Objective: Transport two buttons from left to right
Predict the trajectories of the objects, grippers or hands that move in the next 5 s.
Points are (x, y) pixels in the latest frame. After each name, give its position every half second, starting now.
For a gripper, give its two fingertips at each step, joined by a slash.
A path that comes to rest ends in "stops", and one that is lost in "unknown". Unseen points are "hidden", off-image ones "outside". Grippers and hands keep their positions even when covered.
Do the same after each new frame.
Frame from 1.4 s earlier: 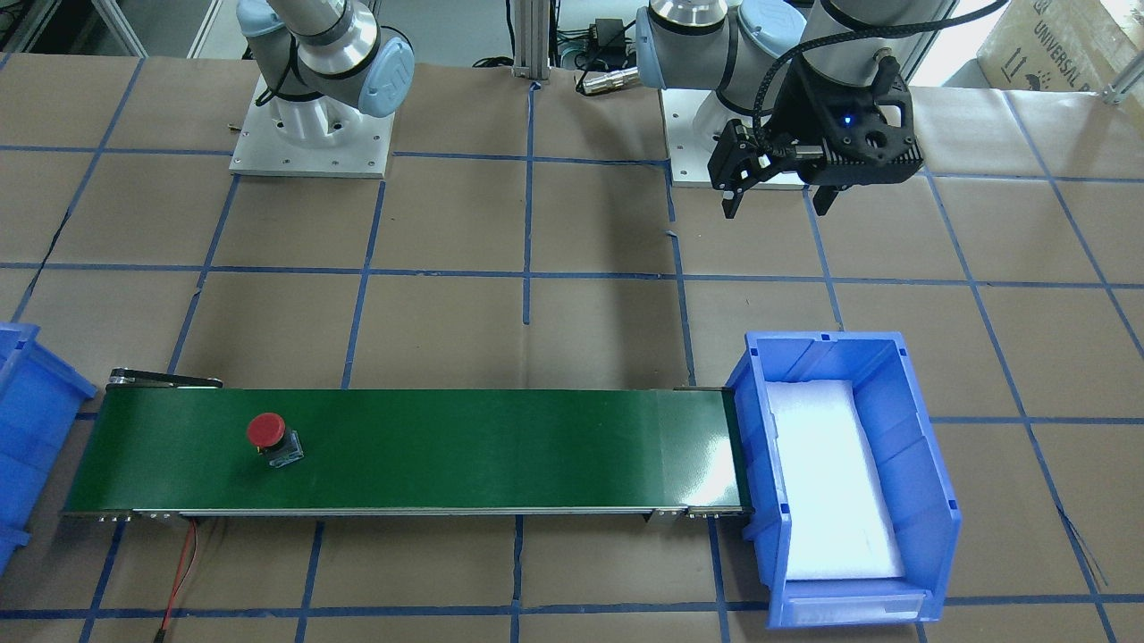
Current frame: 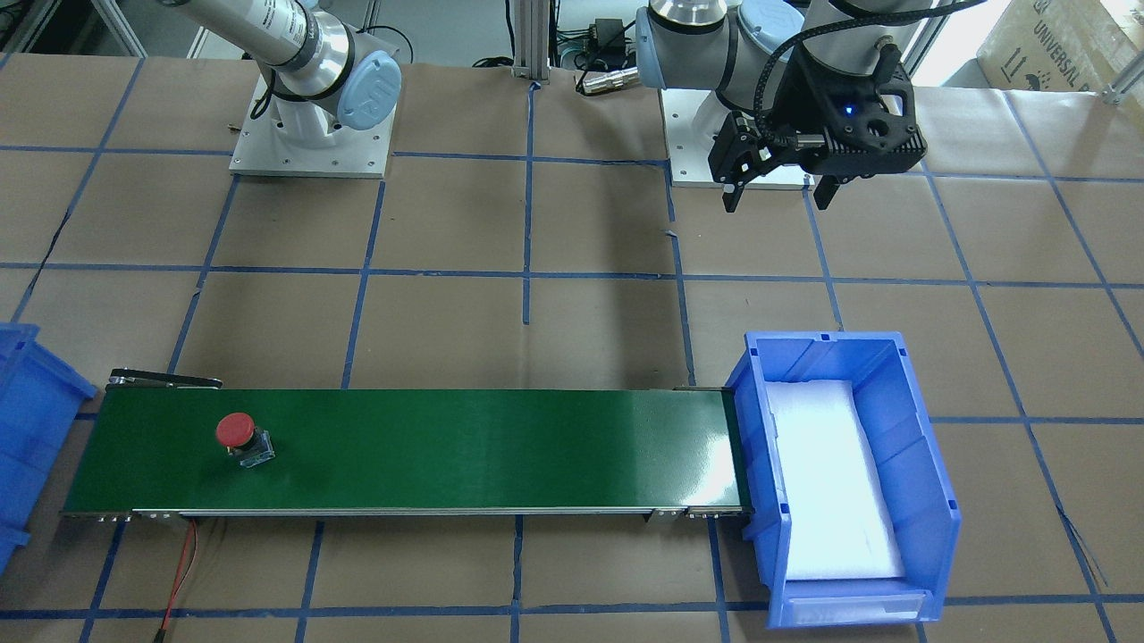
red push button: (243, 439) (232, 439) (222, 439) (210, 439) (198, 439) (188, 439) (178, 439) (166, 439) (155, 439) (145, 439) hidden
robot's right gripper: outside outside (99, 415)/(77, 490) (139, 412)/(121, 486) (140, 415)/(121, 488) (140, 415)/(121, 488) (140, 416)/(121, 489) (139, 416)/(120, 489) (141, 415)/(123, 488) (141, 416)/(125, 485) (142, 433)/(136, 466)

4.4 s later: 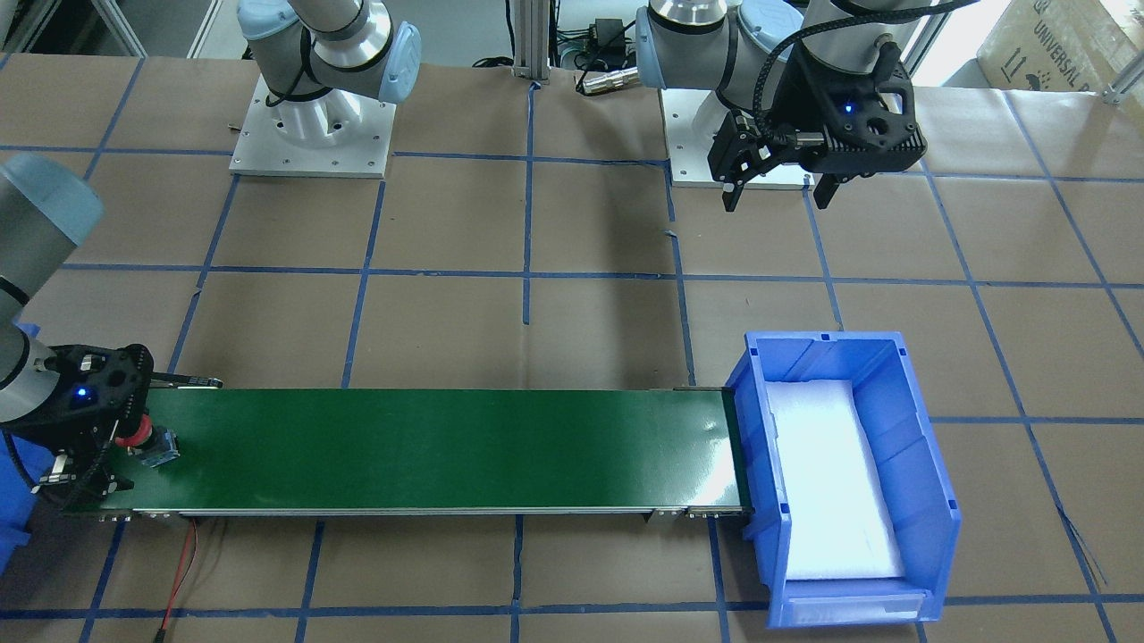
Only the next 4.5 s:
robot's right gripper: (141, 416)/(125, 485) (144, 429)/(137, 470) (55, 431)/(45, 460) outside outside outside outside outside (157, 297)/(63, 362) (267, 297)/(164, 327)

